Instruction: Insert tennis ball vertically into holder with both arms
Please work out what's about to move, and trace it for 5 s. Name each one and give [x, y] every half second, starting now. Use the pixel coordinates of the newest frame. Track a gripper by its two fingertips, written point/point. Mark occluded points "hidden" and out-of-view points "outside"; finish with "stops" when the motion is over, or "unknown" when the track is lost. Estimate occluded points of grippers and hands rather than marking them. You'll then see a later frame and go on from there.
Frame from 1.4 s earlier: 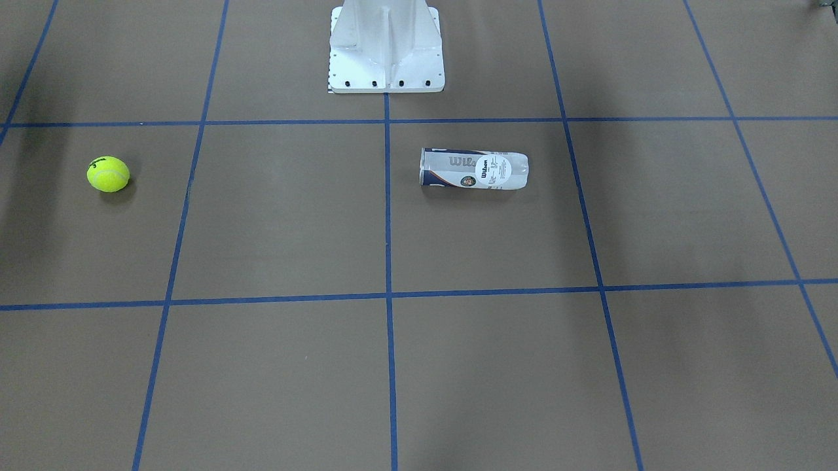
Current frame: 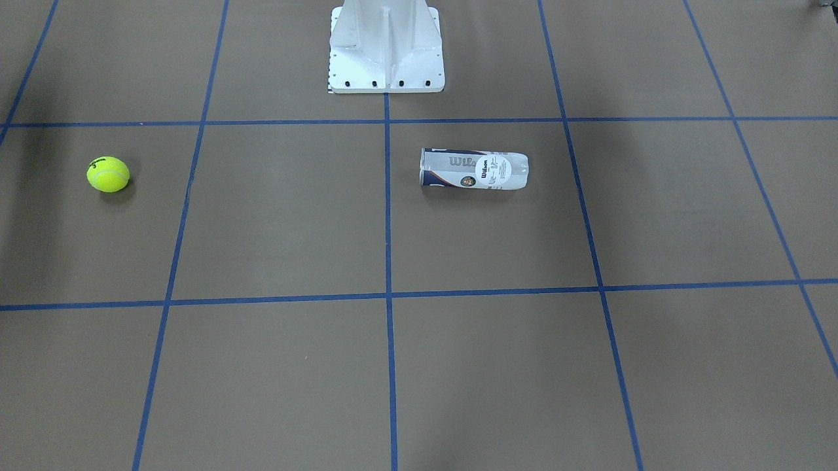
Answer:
robot's left gripper: outside outside outside/[808, 214] [698, 258]/[651, 212] [557, 221]/[530, 176] [497, 198]/[484, 155] [464, 194]/[455, 154] [441, 183]/[438, 147] [431, 175]/[431, 141] [430, 176]/[430, 142] [426, 181]/[425, 148]

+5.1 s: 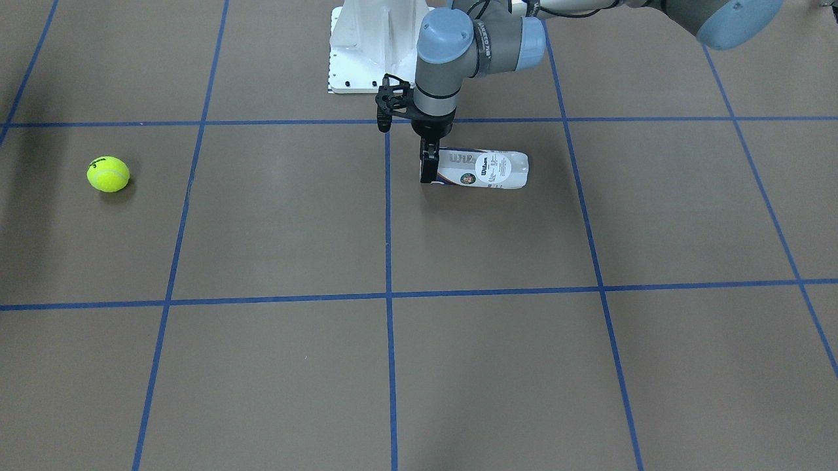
white and blue tennis ball can: [474, 169] [472, 166] [471, 164] [456, 157] [424, 145] [386, 144] [345, 146] [348, 168] [363, 194] [374, 214] [374, 213]
robot's left gripper: [425, 182]/[425, 149] [426, 183]/[426, 150] [425, 183]/[425, 154] [405, 170]/[406, 143] [367, 153]/[369, 122] [322, 125]/[322, 91] [299, 130]/[295, 94] [332, 167]/[311, 128] [368, 207]/[344, 170] [373, 218]/[349, 180] [372, 217]/[347, 180]
robot's right gripper: outside outside outside outside outside outside outside outside outside outside [60, 174]/[12, 168]

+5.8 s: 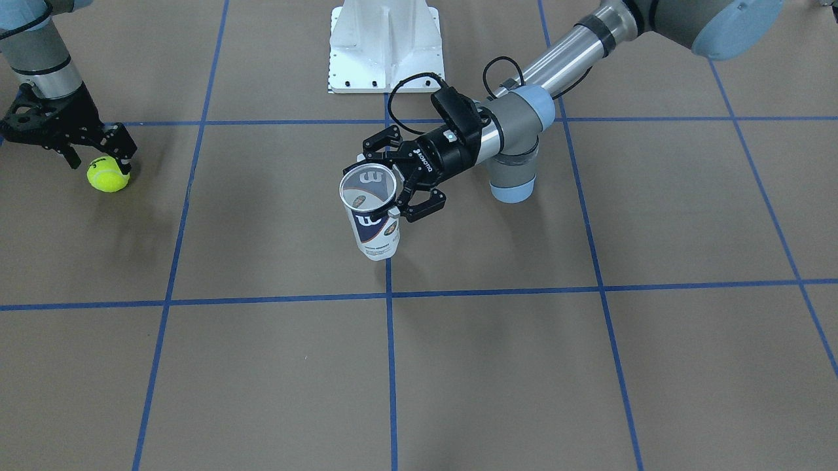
yellow tennis ball: [107, 174] [107, 174] [107, 174] [107, 174] [122, 181] [138, 189] [161, 186] [198, 165] [250, 156] [303, 149] [344, 155]
robot's left gripper: [369, 215]/[346, 178] [370, 215]/[346, 178] [371, 216]/[347, 179] [373, 221]/[351, 185] [373, 219]/[351, 184] [374, 217]/[352, 182] [376, 209]/[355, 172] [379, 209]/[357, 168] [381, 211]/[358, 169] [384, 212]/[361, 170] [387, 214]/[363, 172]
robot's right gripper: [127, 173]/[80, 167] [128, 177]/[81, 171] [136, 174]/[90, 169] [138, 175]/[94, 170] [139, 176]/[105, 173] [164, 185]/[133, 185] [177, 188]/[146, 191] [227, 164]/[191, 166] [294, 145]/[256, 145] [342, 143]/[301, 141] [384, 160]/[343, 154]

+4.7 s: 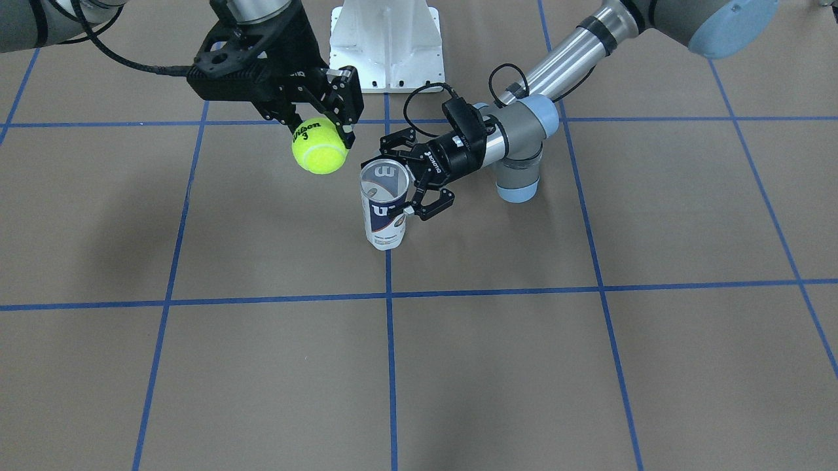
yellow tennis ball: [319, 147] [355, 159] [379, 166] [378, 161] [380, 180] [385, 214] [388, 235] stops
robot's right gripper: [352, 147]/[311, 145] [396, 166]/[355, 159] [407, 171]/[368, 163] [403, 165]/[365, 157] [412, 157]/[357, 146] [406, 157]/[350, 147] [317, 195]/[255, 189] [160, 275]/[91, 276] [38, 362]/outside outside outside

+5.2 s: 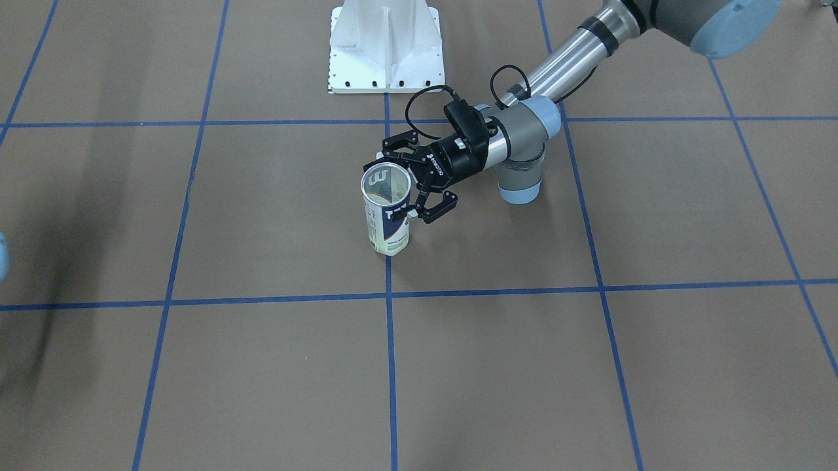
yellow tennis ball: hidden hidden hidden hidden hidden hidden hidden hidden hidden [84, 365] [225, 253]
robot's right gripper: outside outside outside outside outside outside outside outside [7, 437]/outside [111, 357]/[65, 360] [251, 242]/[210, 244]

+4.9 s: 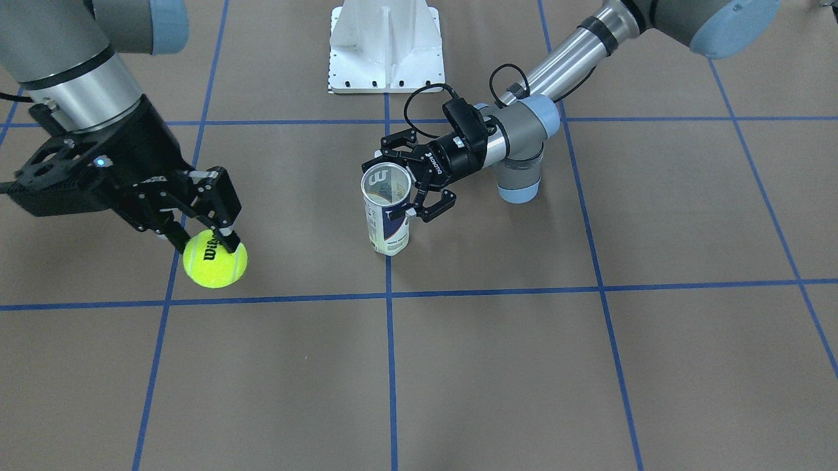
yellow tennis ball: [215, 259] [302, 210] [366, 180] [377, 196] [388, 211] stops
robot's left gripper: [388, 215]/[363, 171] [388, 215]/[362, 171] [387, 215]/[362, 171] [387, 215]/[362, 171] [387, 215]/[362, 171] [387, 215]/[362, 171] [387, 214]/[362, 170] [382, 203]/[357, 157] [380, 187]/[354, 138] [410, 211]/[378, 160] [497, 295]/[454, 243]
robot's right gripper: [236, 251]/[194, 254] [349, 187]/[309, 189] [389, 165]/[350, 166] [402, 161]/[363, 161] [413, 152]/[353, 154] [413, 149]/[353, 152] [376, 168]/[314, 169] [252, 213]/[182, 217] [83, 245]/[2, 255] outside outside

